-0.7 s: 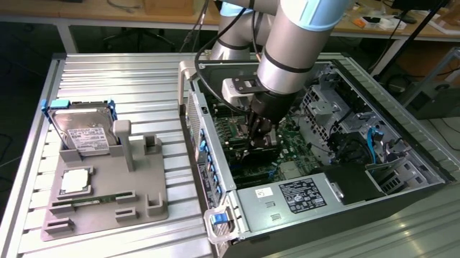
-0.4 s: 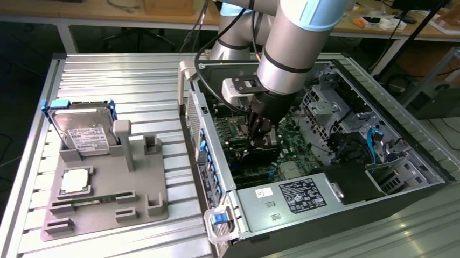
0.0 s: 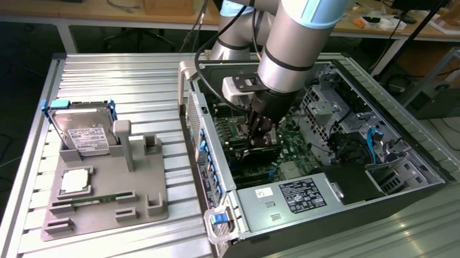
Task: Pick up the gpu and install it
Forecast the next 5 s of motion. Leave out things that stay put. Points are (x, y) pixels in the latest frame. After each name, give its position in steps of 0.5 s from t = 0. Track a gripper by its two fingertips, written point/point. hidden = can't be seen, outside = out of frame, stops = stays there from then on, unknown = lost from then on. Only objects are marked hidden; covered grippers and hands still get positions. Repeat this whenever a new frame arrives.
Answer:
gripper: (250, 146)/(250, 146) (250, 141)/(250, 142) (246, 139)/(246, 139) (240, 138)/(240, 139) (233, 138)/(233, 138) (226, 137)/(226, 138) (224, 138)/(224, 138) (222, 138)/(222, 138) (220, 139)/(220, 139) stops

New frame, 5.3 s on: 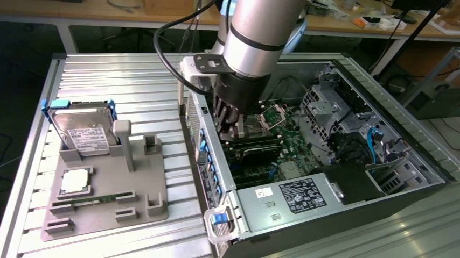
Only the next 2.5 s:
gripper: (218, 141)/(219, 141) (218, 140)/(218, 141) (218, 140)/(218, 141) (221, 138)/(221, 138) (226, 135)/(226, 136) (227, 135)/(227, 135)

